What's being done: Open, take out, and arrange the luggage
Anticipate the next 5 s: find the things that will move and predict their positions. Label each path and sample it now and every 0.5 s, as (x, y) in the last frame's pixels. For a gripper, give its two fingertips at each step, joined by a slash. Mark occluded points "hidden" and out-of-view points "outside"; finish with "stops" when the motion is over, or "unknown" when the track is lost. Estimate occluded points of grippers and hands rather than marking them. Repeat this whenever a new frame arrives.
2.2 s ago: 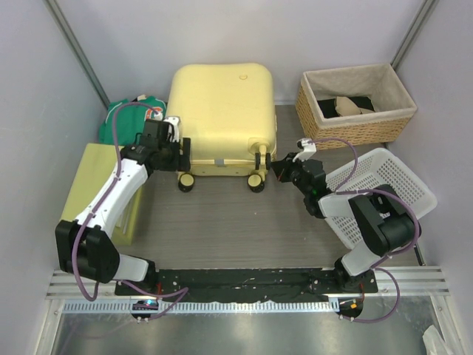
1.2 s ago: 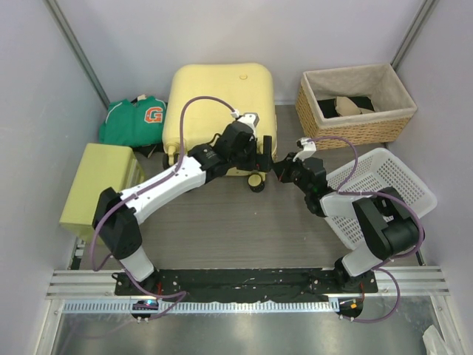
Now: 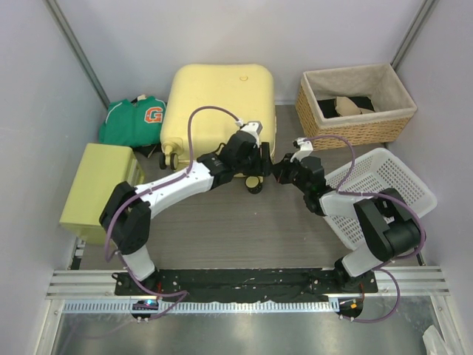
yellow hard-shell suitcase: (220, 122) (220, 123) (223, 125) (225, 130) (228, 136) (233, 137) (233, 137) (233, 137) (234, 137) (237, 138) (239, 134)
robot's left gripper: (258, 167)/(273, 169) (250, 174)/(264, 176) (238, 181)/(251, 184) (220, 189)/(233, 191) (198, 193)/(211, 195) (171, 193)/(196, 192) (169, 171)/(195, 167) (187, 156)/(209, 150) (190, 150)/(211, 143) (180, 149)/(202, 141) (187, 132)/(207, 123)
robot's right gripper: (273, 166)/(273, 166) (275, 165)/(275, 165) (276, 163)/(276, 163) (280, 163)/(281, 163) (294, 160)/(294, 160) (307, 158)/(317, 159) (306, 128)/(324, 130) (285, 105)/(301, 106) (285, 112)/(300, 112) (289, 127)/(304, 128) (291, 134)/(306, 136)

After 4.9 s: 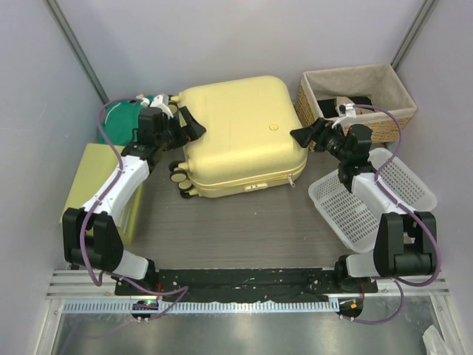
yellow hard-shell suitcase: (239, 137) (239, 128) (233, 131) (231, 132) (231, 132) (231, 132) (231, 132) (231, 132) (231, 132) stops
robot's left gripper: (186, 139)/(206, 130) (189, 111)/(210, 104) (175, 111)/(201, 107) (195, 169)/(218, 175) (219, 190)/(235, 195) (225, 193)/(236, 196) (235, 193)/(235, 193) (237, 197)/(237, 197) (240, 198)/(240, 198) (249, 198)/(250, 198) (260, 193)/(260, 193)
robot's right gripper: (291, 133)/(306, 134) (283, 139)/(299, 141) (258, 165)/(273, 163) (273, 165)/(290, 164) (280, 166)/(297, 165) (279, 167)/(296, 167) (278, 171)/(294, 171) (272, 181)/(285, 181) (266, 186)/(275, 187) (261, 185)/(269, 185) (264, 184)/(273, 184)

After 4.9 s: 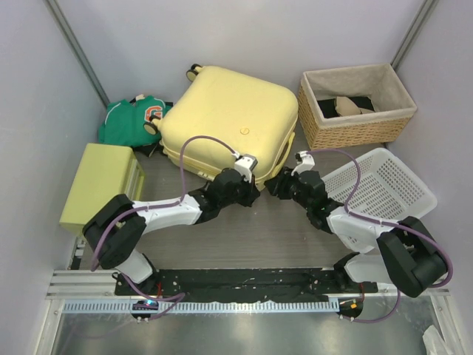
robot's left gripper: (260, 193)/(260, 193) (245, 190)/(263, 198) (197, 174)/(221, 178) (176, 159)/(200, 157) (170, 164)/(194, 161) (166, 166)/(190, 163) (166, 168)/(189, 164) (165, 168)/(189, 164) (167, 159)/(189, 154) stops
robot's right gripper: (264, 182)/(272, 183) (266, 180)/(278, 179) (257, 191)/(271, 189) (248, 187)/(261, 184) (257, 186)/(258, 186) (259, 186)/(259, 185) (271, 180)/(272, 180) (279, 175)/(279, 175) (282, 173)/(283, 172) (294, 143)/(311, 144) (293, 147)/(305, 149)

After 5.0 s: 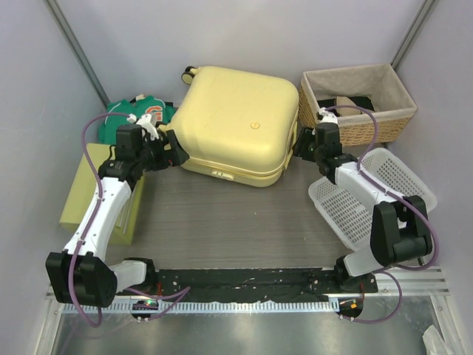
robot's left gripper: (165, 160)/(188, 155) (167, 162)/(189, 158) (173, 165)/(193, 159) (172, 164)/(192, 158) (171, 164)/(192, 158) (171, 164)/(191, 158) (171, 164)/(192, 158) (171, 165)/(192, 159) (172, 165)/(192, 159) (183, 176)/(203, 169) (190, 173)/(208, 166)
robot's right gripper: (294, 147)/(306, 150) (288, 144)/(299, 147) (287, 141)/(297, 144) (289, 142)/(298, 146) (294, 148)/(299, 150) (292, 155)/(297, 158) (293, 146)/(299, 149) (291, 143)/(298, 146) (287, 141)/(295, 144) (292, 148)/(293, 149) (293, 162)/(295, 163)

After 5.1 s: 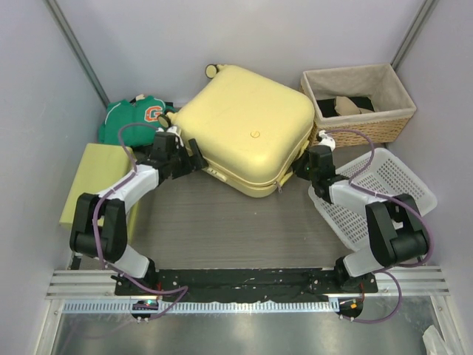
yellow hard-shell suitcase: (245, 129) (247, 129) (240, 127) (224, 130) (223, 130) (225, 130) (231, 130) (241, 131) stops
robot's left gripper: (190, 171)/(208, 164) (186, 162)/(207, 155) (172, 158)/(194, 150) (154, 163)/(179, 155) (156, 167)/(180, 158) (159, 166)/(182, 157) (164, 164)/(185, 154) (169, 151)/(190, 145) (152, 136)/(177, 128) (188, 174)/(211, 174) (204, 191)/(226, 192)
robot's right gripper: (294, 166)/(296, 166) (289, 172)/(291, 173) (271, 177)/(275, 178) (248, 183)/(252, 184) (244, 174)/(264, 170) (264, 105)/(282, 103) (270, 110)/(285, 108) (283, 121)/(298, 120) (272, 129)/(287, 129) (286, 153)/(302, 155) (289, 166)/(304, 168)

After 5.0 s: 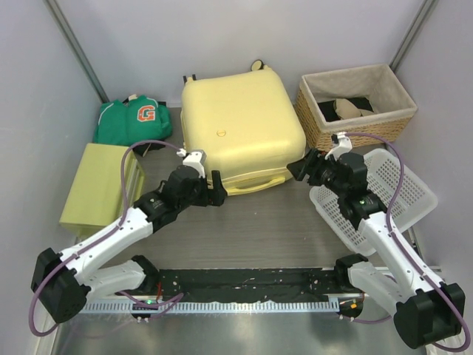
robot's left gripper: (204, 191)/(226, 192) (211, 193)/(225, 193) (221, 194)/(221, 194) (230, 198)/(230, 198) (238, 201)/(238, 201) (209, 192)/(226, 195) (190, 181)/(211, 179) (189, 189)/(208, 184) (190, 188)/(208, 182) (193, 188)/(210, 181) (199, 185)/(213, 179)
robot's right gripper: (289, 165)/(304, 168) (288, 170)/(302, 172) (274, 181)/(287, 182) (254, 189)/(267, 189) (247, 188)/(258, 188) (241, 191)/(251, 189) (234, 196)/(243, 194) (235, 198)/(236, 197) (239, 195)/(239, 195) (242, 194)/(242, 194) (256, 191)/(256, 191)

